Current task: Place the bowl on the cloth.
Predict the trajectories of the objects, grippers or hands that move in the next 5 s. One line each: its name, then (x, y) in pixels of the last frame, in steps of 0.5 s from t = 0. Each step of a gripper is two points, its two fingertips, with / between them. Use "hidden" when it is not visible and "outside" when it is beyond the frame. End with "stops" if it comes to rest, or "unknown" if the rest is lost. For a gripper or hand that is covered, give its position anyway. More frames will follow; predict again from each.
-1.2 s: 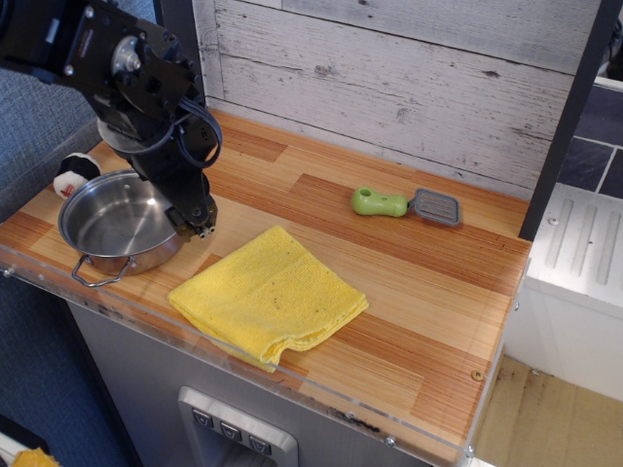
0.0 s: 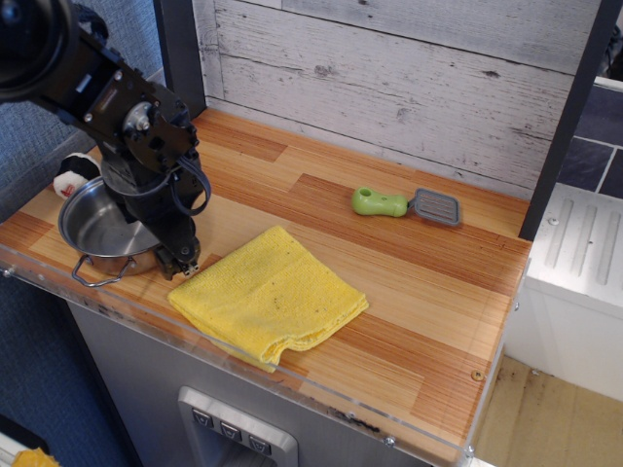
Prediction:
steel bowl with handles: (125, 223) (121, 220) (116, 216) (116, 215) (159, 197) (210, 191) (242, 242) (249, 269) (244, 276) stops
black robot gripper: (168, 277)/(128, 222) (160, 267)/(133, 232) (151, 258)/(140, 244) (148, 250)/(140, 238) (190, 236)/(183, 224) (240, 241)/(234, 228) (265, 298)/(261, 284) (268, 326)/(264, 311) (270, 328)/(262, 302) (288, 321)/(270, 268) (306, 314)/(277, 233)

